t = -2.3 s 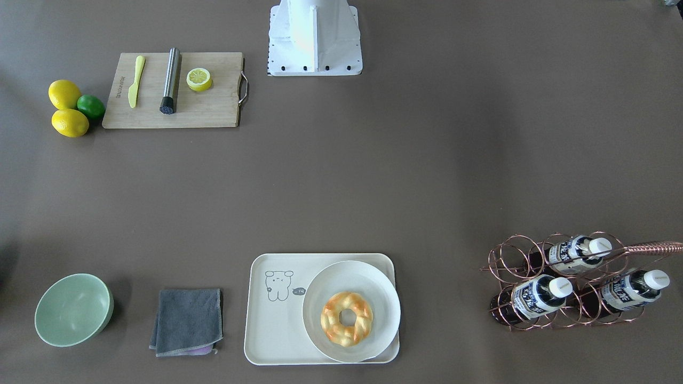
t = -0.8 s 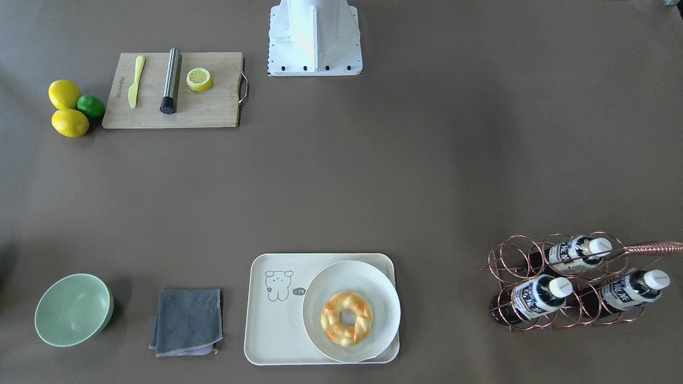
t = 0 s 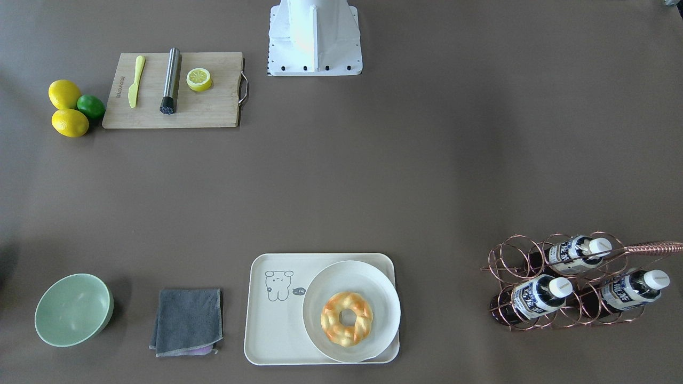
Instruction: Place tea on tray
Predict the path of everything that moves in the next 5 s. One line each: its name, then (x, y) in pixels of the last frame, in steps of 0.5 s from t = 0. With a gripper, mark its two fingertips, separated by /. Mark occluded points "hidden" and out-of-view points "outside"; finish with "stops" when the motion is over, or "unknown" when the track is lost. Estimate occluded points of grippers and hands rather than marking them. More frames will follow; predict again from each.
robot's left gripper: outside outside outside outside/(649, 150) (615, 162)/(568, 157) (613, 180)/(562, 176) (625, 189)/(573, 184) (626, 213)/(577, 206) (627, 227)/(576, 222) (625, 233)/(580, 230) (622, 237)/(583, 234)

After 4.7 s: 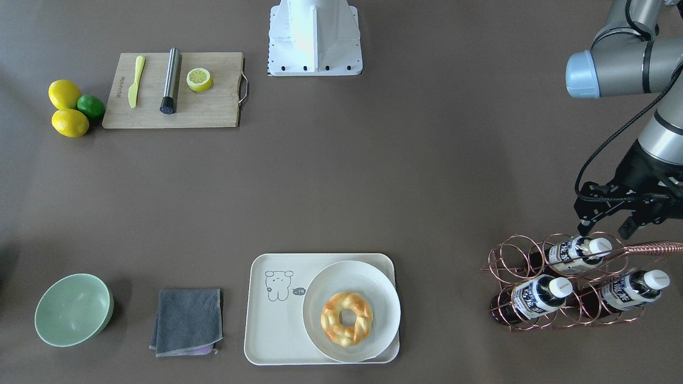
dark tea bottle with white cap: (568, 255) (568, 255) (568, 255) (568, 255) (575, 250) (584, 243) (594, 237) (588, 201) (578, 158) (448, 139) (395, 137)
robot's left gripper: (622, 235)/(582, 232) (622, 241)/(583, 238) (621, 249)/(583, 246) (620, 249)/(583, 245) (615, 248)/(583, 245) (611, 249)/(593, 247) (639, 231)/(620, 230) outside/(670, 177) (644, 124)/(623, 122) (483, 111)/(464, 110) (373, 95)/(355, 94)

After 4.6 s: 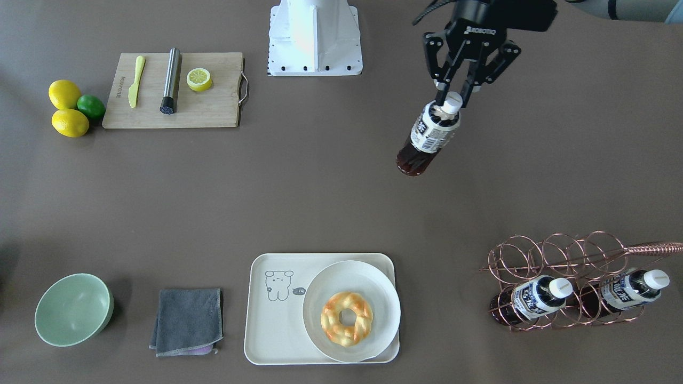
dark tea bottle with white cap: (429, 137) (389, 137) (350, 137) (322, 137) stops
robot's left gripper: (465, 107)/(446, 105) (366, 96)/(349, 95) (343, 103)/(327, 103) (332, 111)/(317, 111) (331, 113)/(316, 112) (338, 110)/(309, 109) (376, 118)/(330, 115) (434, 153)/(389, 153) (544, 164)/(502, 174) outside/(660, 168) outside
robot's right gripper: outside outside outside outside outside outside outside outside outside (104, 174)/(51, 184) (261, 147)/(210, 154)

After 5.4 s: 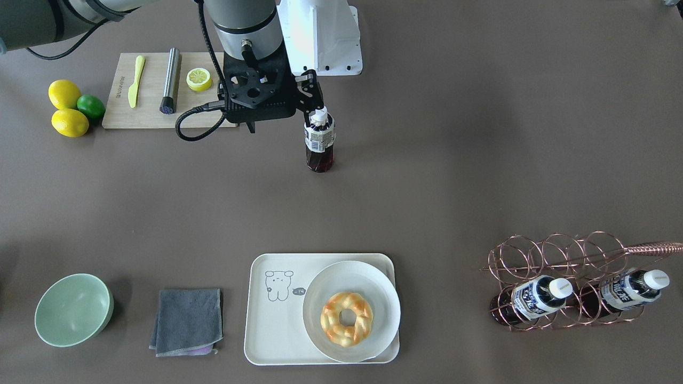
dark tea bottle with white cap: (319, 140) (319, 140) (319, 140) (319, 140) (319, 140) (320, 142) (320, 144) (312, 155) (289, 191) (282, 233) (274, 275)
robot's right gripper: (309, 126)/(260, 132) (340, 110)/(294, 113) (355, 104)/(311, 109) (347, 114)/(305, 118) (340, 118)/(306, 121) (339, 116)/(311, 118) (333, 117)/(318, 119) (325, 124)/(308, 125) (293, 170)/(275, 171) (271, 242)/(251, 243) (272, 274)/(252, 275)

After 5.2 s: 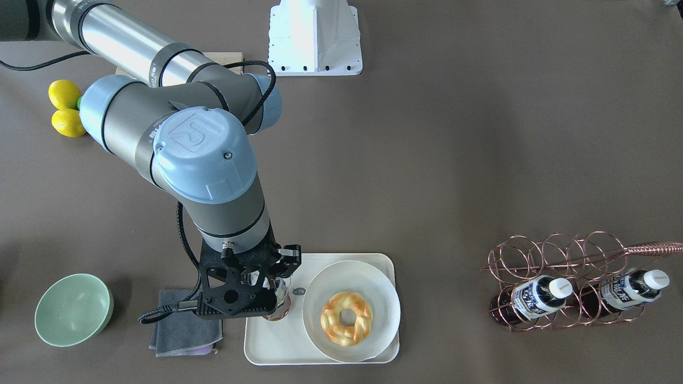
robot's right gripper: (276, 280)/(257, 281) (278, 280)/(259, 281) (283, 279)/(255, 282) (293, 245)/(236, 250) (208, 187)/(147, 185) (17, 185)/outside outside outside outside stops

